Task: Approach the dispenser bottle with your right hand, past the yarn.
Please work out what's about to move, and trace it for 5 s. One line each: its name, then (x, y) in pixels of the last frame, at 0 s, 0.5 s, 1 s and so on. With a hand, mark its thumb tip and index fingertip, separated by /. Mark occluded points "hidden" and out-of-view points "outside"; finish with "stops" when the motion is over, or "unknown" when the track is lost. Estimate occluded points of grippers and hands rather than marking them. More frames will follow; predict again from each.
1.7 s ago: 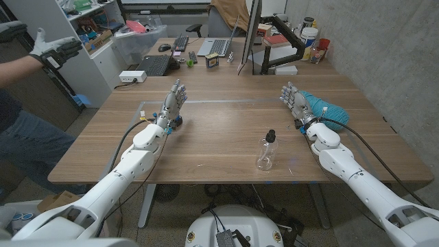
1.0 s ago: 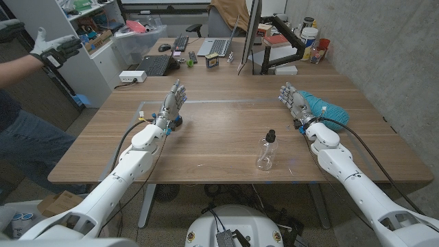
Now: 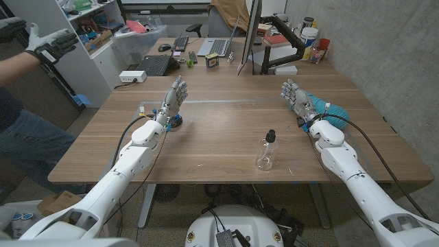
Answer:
left robot hand: (180, 76)/(185, 82) (182, 76)/(185, 82) (183, 76)/(186, 82) (183, 76)/(187, 82) (184, 76)/(187, 82) (185, 76)/(188, 82) (185, 75)/(189, 81) (186, 74)/(190, 80) (187, 73)/(191, 79) (188, 73)/(192, 79) (190, 72)/(194, 78)
right robot hand: (289, 80)/(284, 83) (291, 78)/(285, 81) (292, 76)/(287, 78) (294, 74)/(287, 76) (296, 72)/(287, 74) (297, 70)/(287, 73) (299, 69)/(290, 70) (301, 67)/(292, 66) (303, 66)/(294, 64) (305, 65)/(297, 61) (307, 64)/(299, 60)
gloved human hand on the right: (34, 24)/(69, 29) (30, 22)/(65, 27) (26, 20)/(61, 24) (19, 18)/(55, 20) (12, 16)/(49, 17) (8, 14)/(46, 14) (4, 14)/(42, 11) (1, 14)/(37, 9) (0, 14)/(32, 6) (0, 13)/(26, 4) (0, 12)/(21, 2)

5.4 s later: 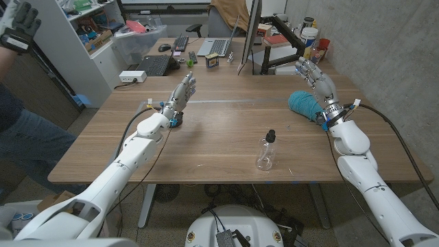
left robot hand: (191, 72)/(194, 78) (192, 71)/(195, 77) (193, 70)/(196, 76) (194, 69)/(197, 75) (194, 69)/(196, 75) (194, 69)/(197, 75) (195, 68)/(198, 74) stops
right robot hand: (309, 63)/(300, 58) (311, 62)/(300, 57) (312, 62)/(302, 56) (313, 62)/(303, 55) (313, 62)/(303, 54) (314, 63)/(303, 55) (315, 63)/(303, 55) (316, 64)/(305, 54) (317, 64)/(307, 54) stops
gloved human hand on the right: (0, 10)/(16, 0) (0, 7)/(12, 0) (0, 7)/(7, 0) (0, 7)/(2, 0) (0, 7)/(0, 0) (0, 7)/(0, 0) (0, 7)/(0, 0) (0, 7)/(0, 0) outside outside outside

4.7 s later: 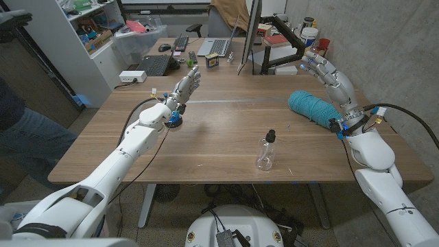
right robot hand: (319, 65)/(307, 53) (319, 67)/(306, 54) (320, 68)/(307, 53) (321, 70)/(308, 53) (319, 72)/(304, 55) (316, 74)/(300, 56) (311, 78)/(298, 56) (306, 82)/(294, 58) (301, 86)/(290, 62) (295, 90)/(285, 67) (288, 96)/(277, 72)

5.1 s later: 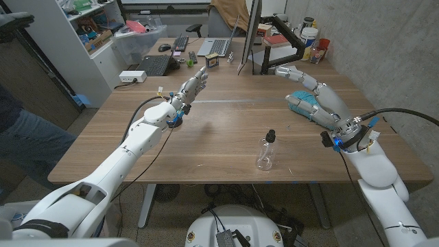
right robot hand: (286, 97)/(276, 73) (282, 100)/(274, 75) (279, 102)/(271, 78) (275, 105)/(267, 81) (270, 110)/(262, 86) (265, 114)/(258, 91) (262, 118)/(256, 96) (260, 123)/(254, 101) (258, 125)/(253, 104) (257, 128)/(251, 107) (254, 131)/(248, 111)

